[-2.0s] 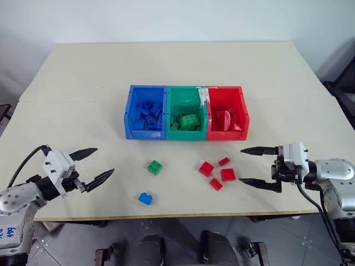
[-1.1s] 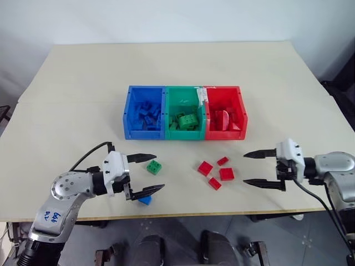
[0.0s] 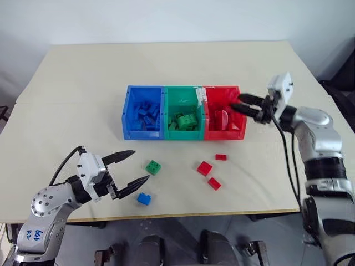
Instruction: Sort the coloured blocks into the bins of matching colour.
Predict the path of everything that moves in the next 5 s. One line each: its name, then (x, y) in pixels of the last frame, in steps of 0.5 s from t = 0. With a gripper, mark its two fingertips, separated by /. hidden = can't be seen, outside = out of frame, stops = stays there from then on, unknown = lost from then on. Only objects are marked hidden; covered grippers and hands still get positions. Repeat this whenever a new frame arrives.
large red square block: (233, 98) (221, 110) (216, 111) (219, 111) (217, 111) (220, 111) (222, 111) (218, 111) stops
small red rectangular block: (221, 157) (225, 158) (221, 157) (224, 158) (222, 157) (224, 138) (226, 119) (221, 115) stops
small red rectangular block: (214, 183) (217, 185) (214, 183) (217, 185) (216, 184) (217, 185) (219, 185) (216, 184) (218, 185) (222, 163) (231, 110)
left gripper: (136, 151)/(150, 176) (131, 150)/(146, 173) (159, 157)/(166, 184) (142, 161)/(152, 187) (142, 162)/(153, 189) (146, 157)/(157, 183) (150, 151)/(161, 177) (166, 160)/(172, 189) (153, 165)/(160, 194) (145, 161)/(155, 189) (139, 149)/(153, 174)
right gripper: (237, 97)/(229, 105) (242, 89)/(229, 106) (273, 147)/(267, 171) (225, 147)/(222, 168) (221, 155)/(221, 161) (238, 144)/(235, 157) (255, 133)/(248, 153) (259, 156)/(256, 181) (223, 173)/(221, 198) (220, 156)/(217, 169) (235, 107)/(227, 113)

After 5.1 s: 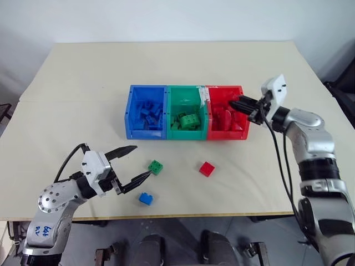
small red rectangular block: (233, 99) (219, 105) (211, 104) (215, 104) (216, 105) (215, 104) (213, 104) (213, 104) (214, 104) stops
red square block: (207, 169) (210, 170) (205, 168) (208, 169) (205, 165) (237, 95) (234, 95) (229, 101) (226, 105) stops
green square block: (155, 167) (158, 167) (154, 167) (156, 167) (158, 167) (156, 167) (155, 167) (155, 167) (155, 167) (158, 164) (172, 139)
left gripper: (138, 146)/(152, 171) (139, 147)/(154, 172) (163, 157)/(170, 187) (144, 162)/(154, 188) (138, 162)/(150, 188) (146, 145)/(159, 171) (143, 148)/(157, 172) (138, 151)/(152, 174) (137, 155)/(151, 174) (153, 162)/(161, 170) (169, 129)/(180, 142)
right gripper: (237, 97)/(229, 102) (248, 105)/(236, 124) (270, 148)/(265, 172) (213, 154)/(212, 177) (209, 160)/(206, 172) (241, 98)/(232, 105) (239, 110)/(234, 123) (235, 133)/(234, 154) (232, 152)/(233, 180) (229, 156)/(229, 185) (244, 146)/(234, 170)

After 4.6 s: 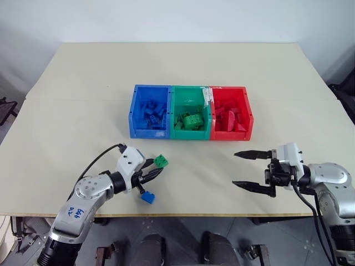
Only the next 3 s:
green square block: (161, 162) (175, 133) (183, 116) stops
blue block: (148, 197) (147, 198) (147, 198) (147, 198) (148, 198) (147, 175) (147, 117)
left gripper: (155, 160)/(164, 168) (172, 121)/(184, 136) (153, 117)/(166, 138) (117, 156)/(125, 183) (139, 177)/(139, 203) (150, 164)/(150, 181) (145, 113)/(151, 122)
right gripper: (234, 154)/(232, 182) (246, 144)/(235, 167) (247, 140)/(235, 162) (236, 152)/(233, 179) (232, 169)/(234, 200) (233, 165)/(232, 195) (241, 139)/(228, 163)

